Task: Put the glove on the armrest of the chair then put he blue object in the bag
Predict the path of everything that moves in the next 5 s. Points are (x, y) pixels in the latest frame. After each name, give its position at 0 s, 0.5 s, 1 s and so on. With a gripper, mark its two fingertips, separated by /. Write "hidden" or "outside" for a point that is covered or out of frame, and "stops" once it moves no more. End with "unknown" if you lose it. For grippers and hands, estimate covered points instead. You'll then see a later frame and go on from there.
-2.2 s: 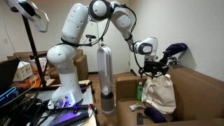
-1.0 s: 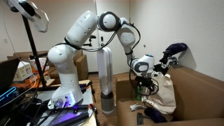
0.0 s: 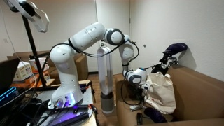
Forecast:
white glove: (138, 107) (138, 107) (138, 107) (138, 107) (140, 108) (145, 105) (148, 103) (163, 97) (177, 107) (170, 121) (168, 125)
gripper: (140, 104)/(135, 98) (141, 107)/(138, 101) (141, 110)/(138, 103) (140, 108)/(139, 104) (141, 106)/(140, 105) (145, 105)/(145, 105) (148, 100)/(148, 100) (160, 97)/(160, 96) (176, 108)/(175, 108) (170, 120)/(169, 119) outside

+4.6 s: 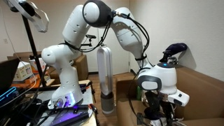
white glove: (168, 124) (168, 125) (172, 125) (176, 124) (178, 125) (179, 124) (178, 124) stops
gripper: (169, 123)/(168, 122) outside (175, 125)/(174, 124) (171, 123)/(171, 122) outside/(175, 125) (181, 125)/(179, 121) (191, 124)/(186, 114) (178, 106)/(172, 96) (159, 103)/(157, 95) (151, 112)/(152, 104) (151, 117)/(155, 110)

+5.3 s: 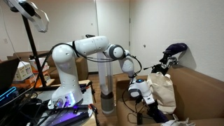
dark blue golf club cover: (157, 116) (162, 115) (179, 104) (178, 78) (168, 68) (157, 72) (150, 72) (147, 70) (149, 71) (157, 75) (160, 79)
gripper: (155, 116)/(158, 111) (160, 112)/(161, 111) (173, 95)/(173, 94) (172, 68)/(172, 68) (160, 62)/(160, 62) (149, 68)/(149, 68) (140, 69)/(140, 69) (141, 64)/(140, 64) (141, 69)/(140, 69) (153, 73)/(153, 73) (156, 74)/(155, 74)

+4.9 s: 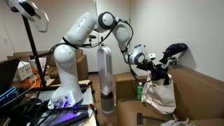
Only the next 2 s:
dark blue golf club cover: (160, 76) (159, 85) hidden hidden hidden
gripper: (155, 74)/(154, 74) (160, 75)/(156, 74) (158, 75)/(152, 74) (152, 79)/(146, 78) (144, 85)/(138, 82)

